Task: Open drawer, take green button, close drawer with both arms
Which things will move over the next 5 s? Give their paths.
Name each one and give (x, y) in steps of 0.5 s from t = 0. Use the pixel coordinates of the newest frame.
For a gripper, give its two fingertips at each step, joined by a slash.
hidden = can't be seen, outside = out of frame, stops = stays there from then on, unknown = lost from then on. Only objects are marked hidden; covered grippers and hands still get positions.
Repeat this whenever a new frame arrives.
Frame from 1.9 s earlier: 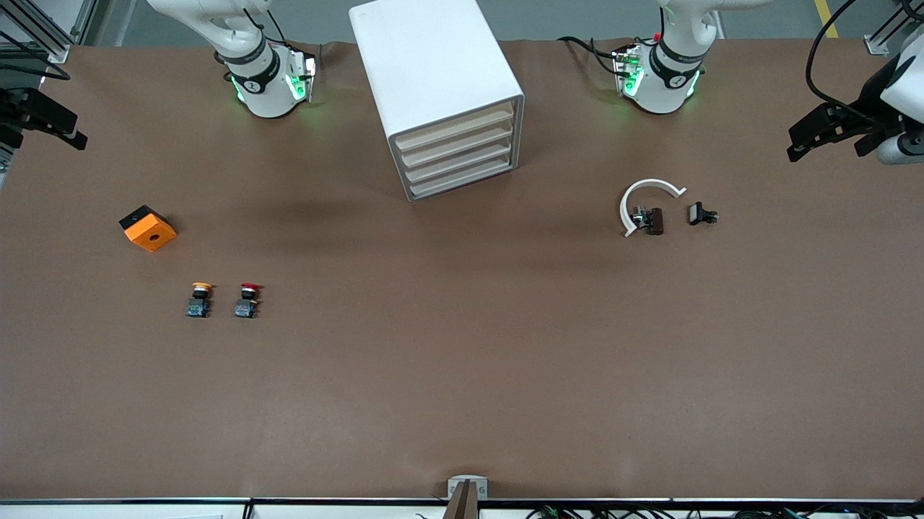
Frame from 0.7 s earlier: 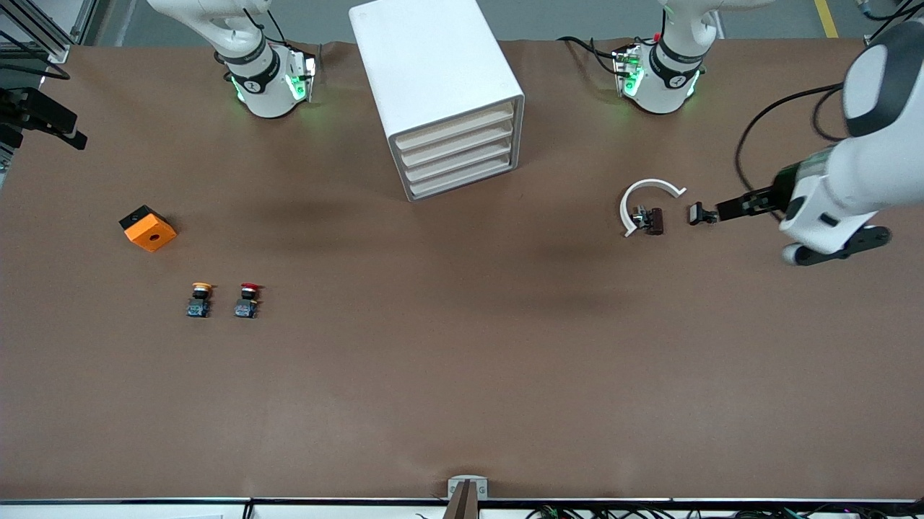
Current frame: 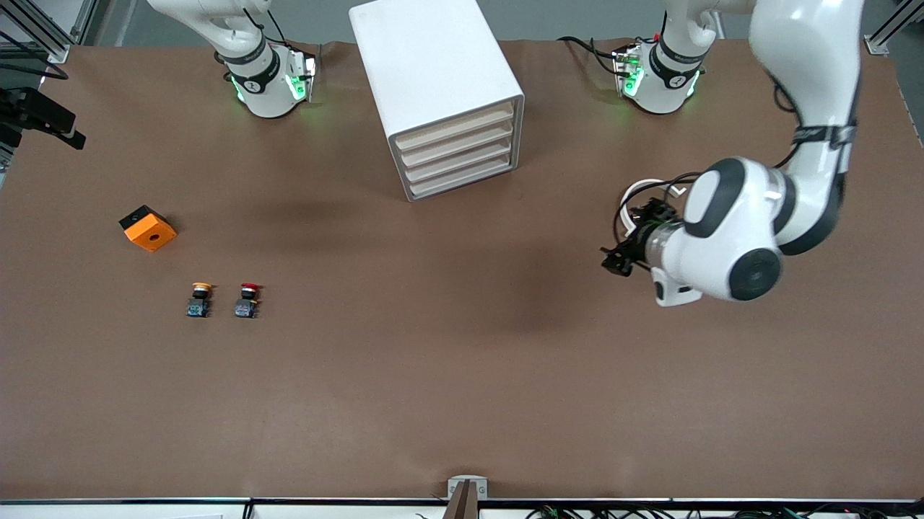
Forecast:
white drawer: (445, 125) (445, 125) (445, 125) (445, 126) (446, 128) (447, 131) (451, 141) (464, 169) (472, 189) stops
green push button: hidden hidden hidden hidden hidden hidden (475, 152) (488, 178) (495, 198) stops
robot's left gripper: (604, 250)/(630, 213) (543, 250)/(546, 212) (497, 217)/(495, 186) (482, 179)/(478, 160) (477, 165)/(474, 153) (474, 156)/(473, 152) (481, 170)/(480, 167) (499, 208)/(498, 204) (505, 230)/(502, 218) (521, 268)/(513, 236) (554, 299)/(552, 257)
robot's right gripper: (22, 142)/(82, 144) (26, 149)/(84, 151) (48, 180)/(103, 183) (48, 198)/(101, 203) (47, 199)/(100, 205) (54, 200)/(106, 205) (129, 201)/(174, 218) (253, 204)/(293, 229) (339, 208)/(374, 236) (395, 199)/(429, 226) (436, 198)/(468, 222)

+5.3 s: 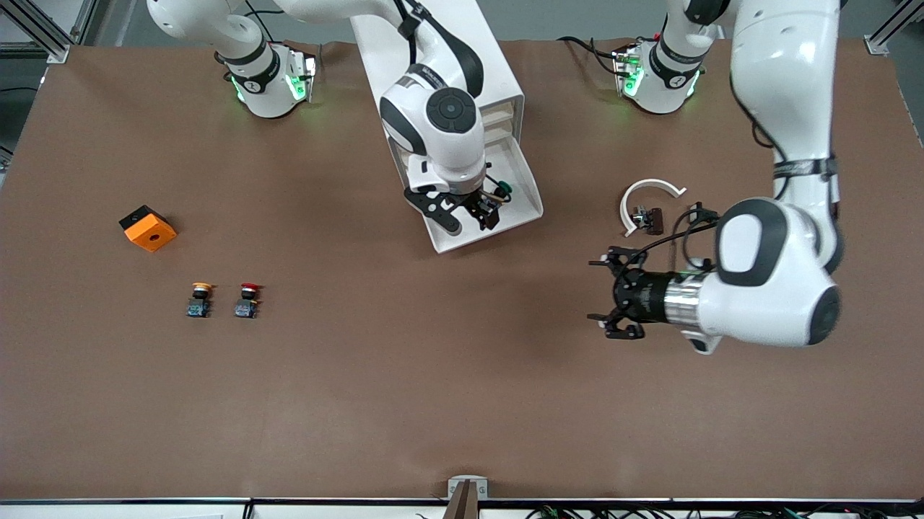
green push button: (495, 198) (495, 198) (495, 198) (495, 198) (495, 198) (494, 201) (492, 205) (491, 209) (441, 235) (373, 265) (321, 288)
robot's left gripper: (591, 314)/(592, 266) (643, 304)/(666, 261) (638, 290)/(680, 268) (613, 281)/(654, 266) (589, 254)/(628, 243) (586, 241)/(625, 230) (579, 237)/(618, 226) (578, 243)/(617, 232) (565, 251)/(600, 236) (525, 253)/(559, 237) (497, 254)/(528, 236)
robot's right gripper: (452, 202)/(483, 226) (465, 198)/(497, 220) (467, 196)/(498, 217) (469, 196)/(500, 217) (474, 198)/(504, 219) (478, 201)/(501, 218) (483, 206)/(496, 215) (476, 216)/(490, 226) (427, 243)/(445, 251) (354, 279)/(374, 283) (304, 311)/(323, 314)

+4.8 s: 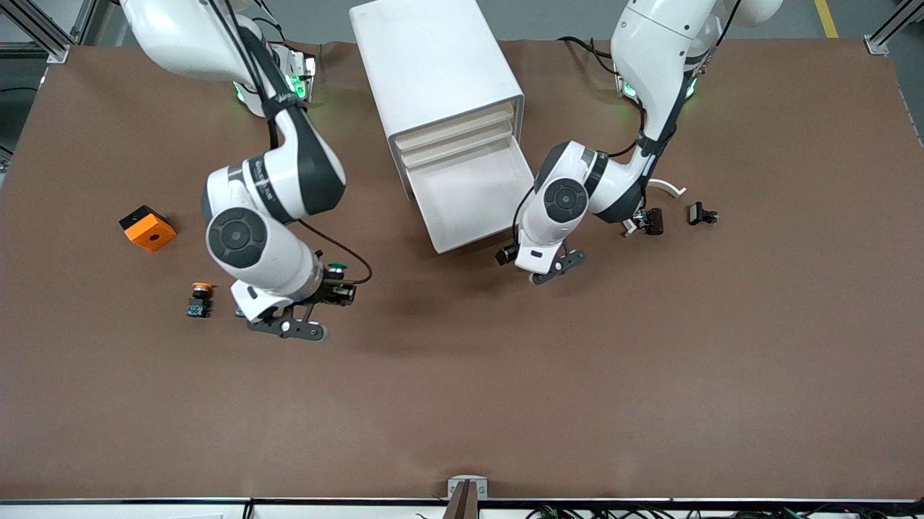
white drawer: (472, 189) (467, 177) (456, 151) (445, 126) stops
green push button: (333, 281) (301, 300) (296, 305) (293, 310) (291, 306) stops
robot's left gripper: (506, 259)/(538, 242) (485, 240)/(516, 222) (464, 215)/(493, 196) (447, 193)/(476, 174) (445, 190)/(472, 169) (484, 249)/(510, 224) (570, 295)/(602, 266) (650, 308)/(683, 273) (738, 275)/(785, 249) (814, 211)/(875, 199) (821, 179)/(881, 171)
robot's right gripper: (323, 298)/(342, 301) (288, 316)/(305, 318) (286, 324)/(303, 327) (281, 322)/(296, 325) (277, 319)/(293, 321) (280, 311)/(296, 313) (280, 310)/(296, 312) (282, 311)/(298, 312) (260, 308)/(297, 311) (213, 290)/(255, 294) (134, 240)/(182, 244)

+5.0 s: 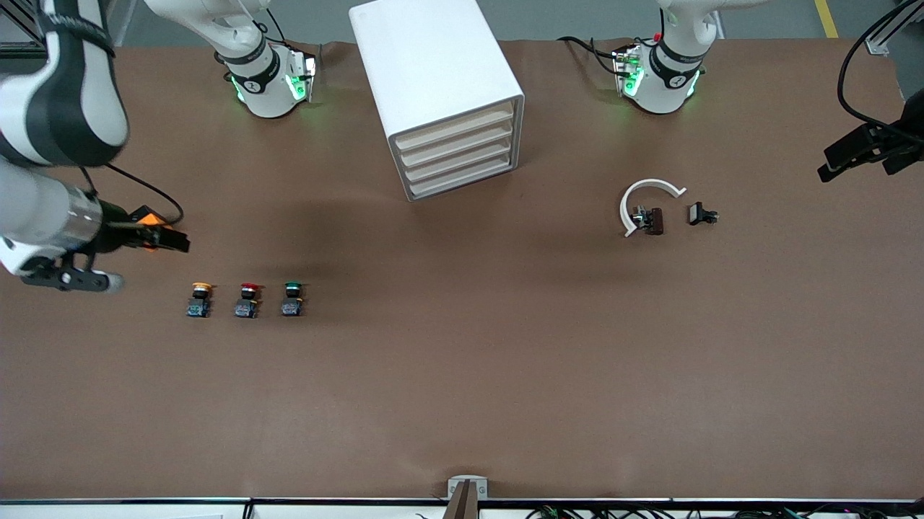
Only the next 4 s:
robot's left gripper: (822, 180)/(882, 172) (798, 173)/(859, 170) (801, 164)/(862, 160) (799, 166)/(859, 162) (796, 171)/(856, 167) (788, 171)/(849, 168) stops
robot's right gripper: (139, 243)/(187, 247) (85, 205)/(136, 208) (75, 194)/(128, 197) (51, 188)/(107, 194) (45, 172)/(101, 179) (10, 153)/(65, 163) (12, 142)/(68, 150) (26, 142)/(83, 148) (40, 137)/(97, 142)

